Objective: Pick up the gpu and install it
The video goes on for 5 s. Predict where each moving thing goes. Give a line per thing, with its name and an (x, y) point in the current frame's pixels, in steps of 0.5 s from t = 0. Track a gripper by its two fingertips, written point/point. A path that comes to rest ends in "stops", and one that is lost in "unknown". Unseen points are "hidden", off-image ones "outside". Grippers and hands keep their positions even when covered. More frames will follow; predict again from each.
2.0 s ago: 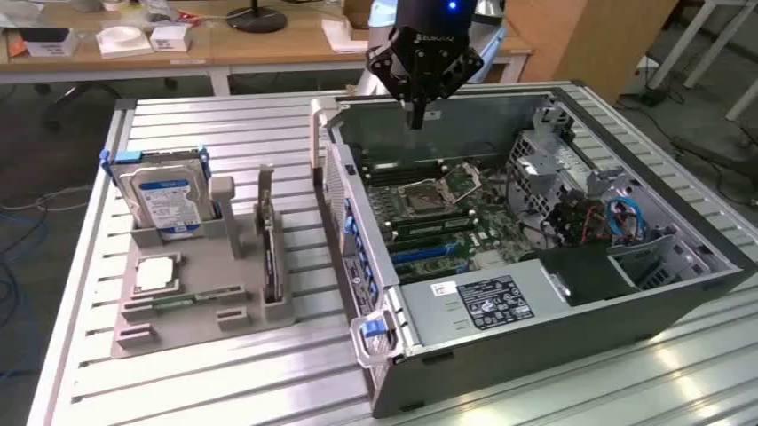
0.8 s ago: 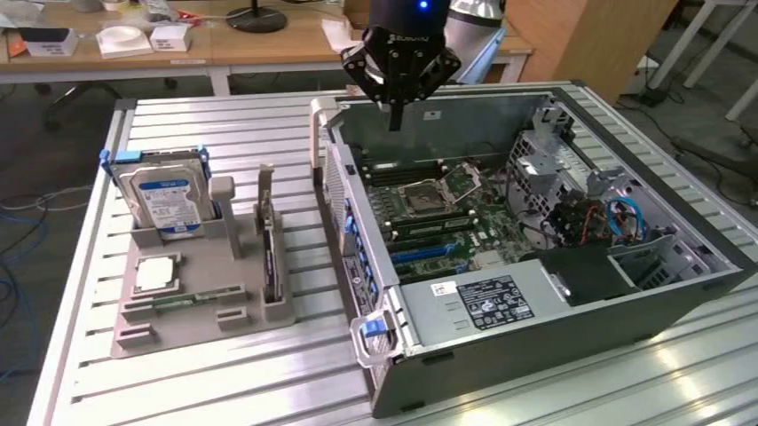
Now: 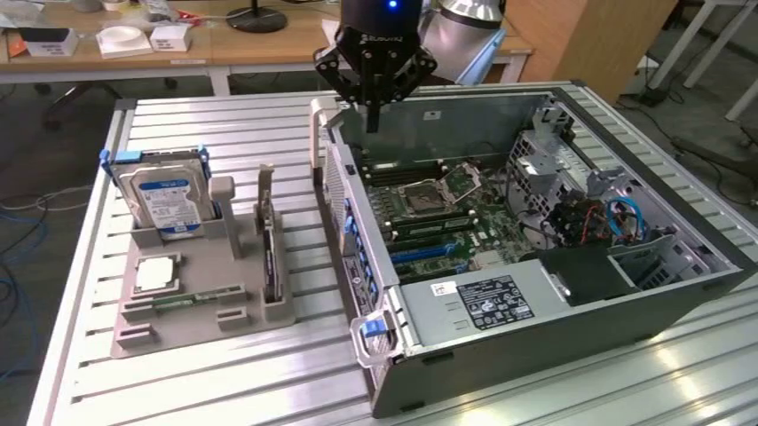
black two-finger gripper: (370, 133)/(375, 133) (354, 134)/(360, 134) (337, 135)/(343, 135) (318, 137)/(324, 137) (297, 138)/(304, 138) (279, 140)/(286, 140) (269, 141)/(277, 141) (260, 142)/(268, 141) (251, 143)/(259, 142) (241, 144)/(249, 143) (237, 149)/(251, 147)

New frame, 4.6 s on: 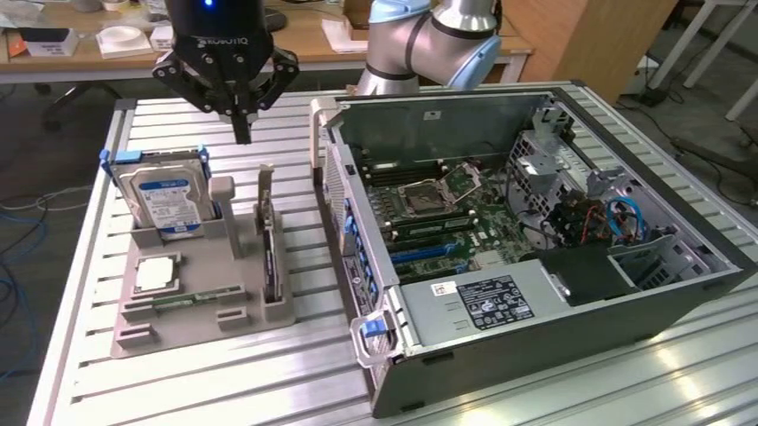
black two-finger gripper: (239, 144)/(248, 143) (236, 150)/(252, 148) (233, 155)/(256, 152) (230, 160)/(260, 157) (226, 166)/(264, 161) (226, 173)/(267, 168) (229, 181)/(269, 177) (231, 190)/(271, 185) (232, 198)/(272, 193) (235, 205)/(273, 200) (237, 212)/(276, 207)

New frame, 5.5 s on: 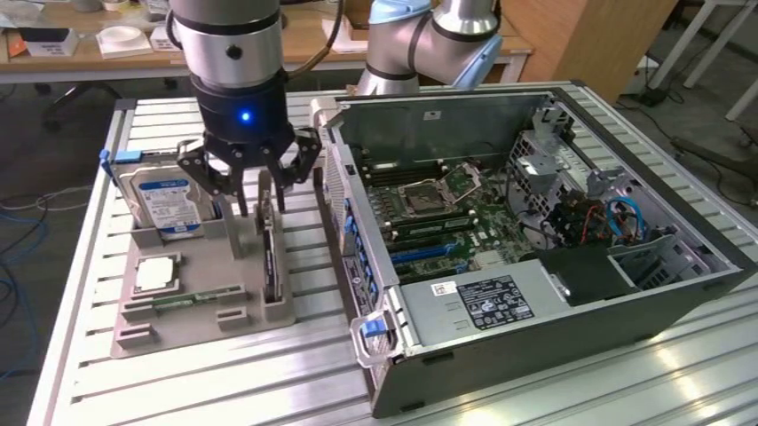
black two-finger gripper: (244, 217)/(282, 212) (246, 222)/(283, 217) (247, 227)/(283, 222) (248, 232)/(284, 226) (249, 237)/(284, 232) (250, 240)/(285, 235) (250, 244)/(285, 239) (251, 248)/(285, 244) (252, 251)/(286, 247) stops

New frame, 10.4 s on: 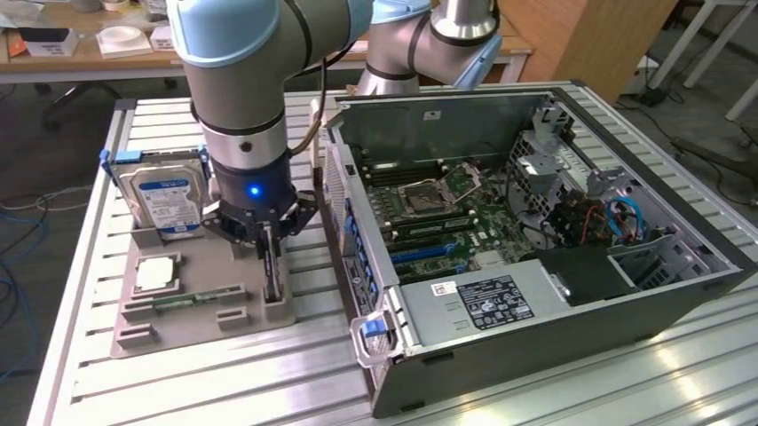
graphics card: (268, 239) (267, 237) (267, 235) (265, 229) (264, 219) (261, 208) (260, 195) (258, 181) (256, 168) (255, 159) (254, 151)
black two-finger gripper: (261, 259)/(278, 257) (260, 256)/(278, 254) (260, 253)/(278, 251) (258, 246)/(277, 244) (257, 235)/(276, 233) (254, 222)/(273, 220) (252, 210)/(272, 207) (249, 195)/(270, 193) (246, 181)/(269, 179) (245, 171)/(268, 169) (244, 161)/(267, 158)

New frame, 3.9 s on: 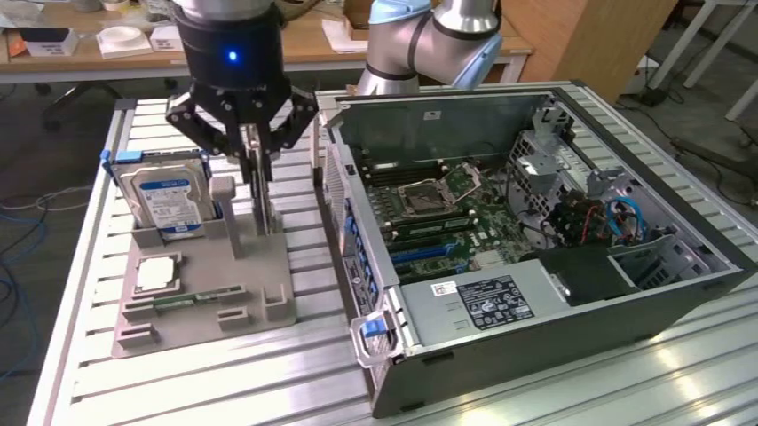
graphics card: (256, 169) (255, 161) (254, 153) (253, 144) (272, 141) (291, 138) (313, 135) (334, 134) (354, 132) (371, 131) (387, 129)
black two-finger gripper: (246, 183)/(269, 181) (245, 173)/(268, 171) (244, 163)/(267, 161) (243, 153)/(267, 150) (261, 150)/(283, 148) (280, 149)/(302, 146) (301, 146)/(323, 144) (322, 144)/(342, 142) (341, 143)/(361, 141) (358, 141)/(377, 139) (374, 140)/(394, 138)

